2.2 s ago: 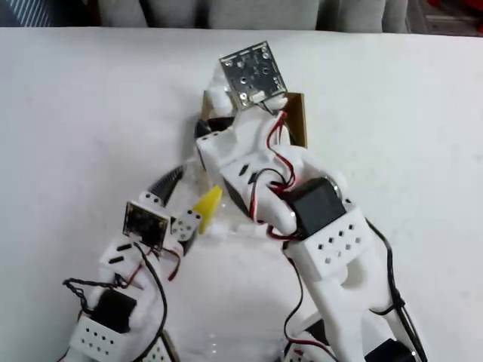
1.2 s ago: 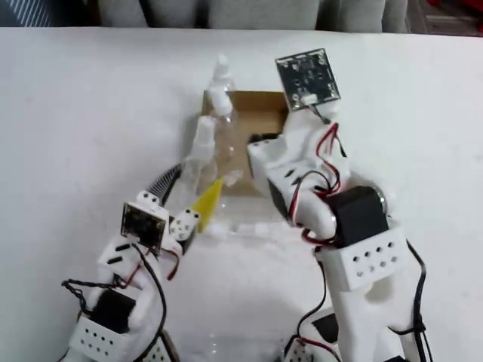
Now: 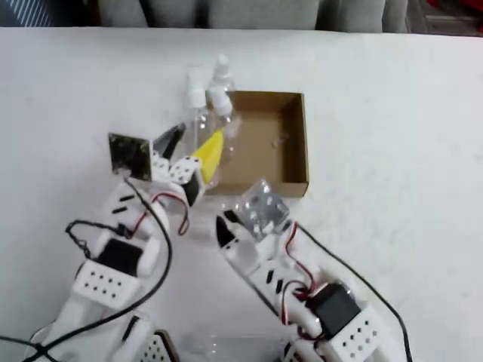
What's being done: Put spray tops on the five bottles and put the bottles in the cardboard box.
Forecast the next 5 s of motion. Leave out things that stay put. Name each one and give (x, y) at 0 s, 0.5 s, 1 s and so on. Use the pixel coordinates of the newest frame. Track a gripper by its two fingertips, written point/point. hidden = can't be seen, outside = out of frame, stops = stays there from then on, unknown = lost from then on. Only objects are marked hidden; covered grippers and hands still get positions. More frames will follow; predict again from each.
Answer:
clear bottle with spray top: (200, 132) (224, 136) (228, 137) (227, 141) (226, 145) (226, 149) (226, 152) (219, 152) (210, 149) (200, 137) (202, 134)
left gripper: (184, 124)/(223, 129) (210, 130)/(248, 137) (214, 134)/(251, 141) (212, 137)/(250, 144) (211, 141)/(250, 149) (210, 144)/(250, 154) (209, 148)/(250, 159) (202, 146)/(243, 154) (192, 141)/(234, 145) (185, 130)/(223, 133) (188, 132)/(224, 134)
right gripper: (218, 216)/(225, 212) (211, 213)/(217, 210) (222, 206)/(228, 201) (234, 190)/(239, 186) (233, 194)/(240, 188) (229, 202)/(238, 193) (226, 210)/(236, 199) (231, 200)/(239, 193) (245, 192)/(251, 188) (286, 208)/(293, 203) (297, 214)/(304, 209)

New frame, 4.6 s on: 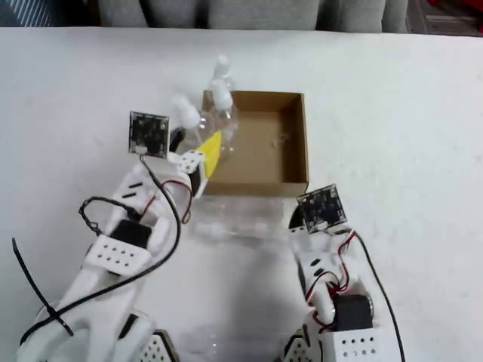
clear bottle with spray top: (198, 134) (202, 134) (209, 135) (212, 139) (215, 143) (218, 148) (220, 147) (223, 145) stops
left gripper: (183, 128)/(220, 130) (189, 134)/(225, 135) (195, 137)/(230, 139) (198, 142)/(232, 145) (200, 148)/(233, 151) (202, 152)/(236, 155) (202, 153)/(240, 159) (202, 154)/(246, 164) (202, 154)/(247, 164) (202, 154)/(247, 164) (196, 163)/(241, 174)

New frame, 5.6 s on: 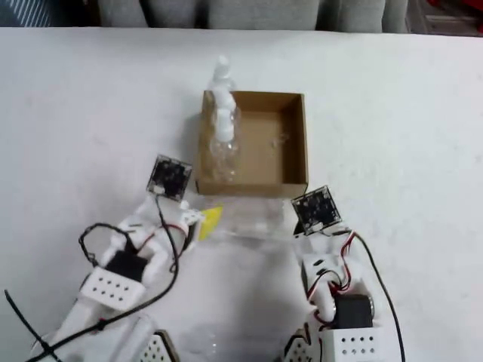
left gripper: (181, 192)/(223, 207) (158, 200)/(179, 204) (140, 211)/(152, 214) (132, 219)/(141, 222) (130, 222)/(139, 223) (140, 217)/(149, 221) (164, 238)/(170, 245) (162, 269)/(166, 277) (135, 255)/(141, 261) (117, 237)/(125, 241) (105, 212)/(114, 215)
right gripper: (298, 219)/(305, 213) (299, 219)/(306, 214) (300, 220)/(306, 215) (291, 226)/(303, 215) (295, 229)/(310, 214) (330, 222)/(342, 215) (351, 219)/(366, 218) (347, 218)/(361, 214) (332, 222)/(341, 206) (302, 242)/(302, 214) (265, 278)/(259, 249)

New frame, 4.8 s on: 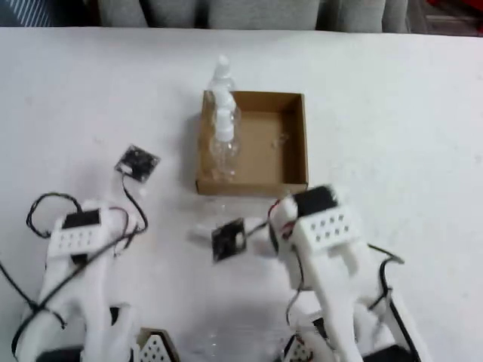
clear open bottle: (234, 348) (234, 348) (234, 348) hidden hidden hidden (231, 346) hidden hidden (234, 342) (230, 325)
left gripper: (110, 219)/(118, 222) (97, 202)/(106, 204) (86, 201)/(96, 201) (82, 202)/(93, 201) (77, 203)/(88, 202) (71, 204)/(82, 202) (63, 206)/(73, 204) (51, 209)/(61, 207) stops
right gripper: (278, 255)/(275, 229) (246, 311)/(236, 280) (217, 341)/(211, 309) (212, 355)/(210, 324) (216, 357)/(215, 326) (225, 352)/(224, 318) (229, 352)/(228, 318) (223, 359)/(223, 328) (221, 359)/(223, 325) (234, 346)/(233, 309) (233, 337)/(232, 301)

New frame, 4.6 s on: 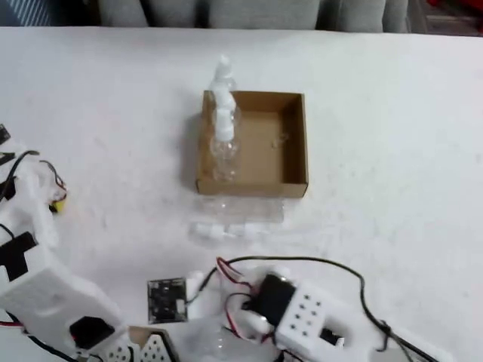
clear open bottle: (234, 342) (229, 321) (225, 300) (224, 287) (228, 283) (232, 279) (223, 270) (213, 271) (266, 258) (320, 245) (362, 234)
left gripper: (48, 210)/(58, 208) (48, 210)/(58, 208) (48, 210)/(58, 208) (48, 210)/(58, 208) (48, 210)/(58, 208) (48, 210)/(58, 208) (48, 210)/(58, 208) (49, 211)/(59, 209) (50, 211)/(60, 208) (51, 210)/(61, 208) (65, 211)/(76, 210)
right gripper: (237, 342)/(235, 305) (231, 336)/(231, 300) (226, 330)/(227, 294) (224, 322)/(226, 284) (227, 312)/(228, 268) (229, 302)/(231, 253) (220, 298)/(210, 243) (214, 288)/(206, 256) (261, 270)/(267, 250) (308, 251)/(328, 245) (346, 236)/(377, 240)

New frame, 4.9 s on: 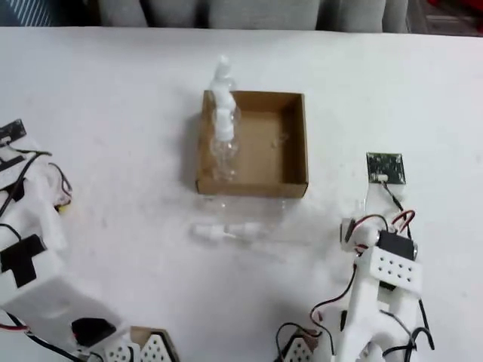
clear open bottle: (362, 234) (362, 234) (362, 234) (361, 234) (360, 234) (360, 234) (360, 234) (357, 234) (352, 234) stops
white spray top with tube: (219, 232) (219, 232) (218, 233) (214, 238) (210, 242) (205, 240) (198, 234) (195, 228) stops
clear open bottle: (240, 209) (240, 209) (240, 209) (240, 209) (240, 209) (240, 209) (240, 209) (240, 209) (246, 209) (255, 209) (255, 209)
left gripper: (51, 210)/(61, 207) (119, 216)/(136, 219) (176, 221)/(197, 229) (185, 227)/(203, 234) (195, 232)/(209, 238) (194, 229)/(208, 233) (186, 219)/(203, 223) (181, 211)/(202, 215) (180, 210)/(208, 213) (180, 212)/(214, 217) (180, 216)/(210, 222)

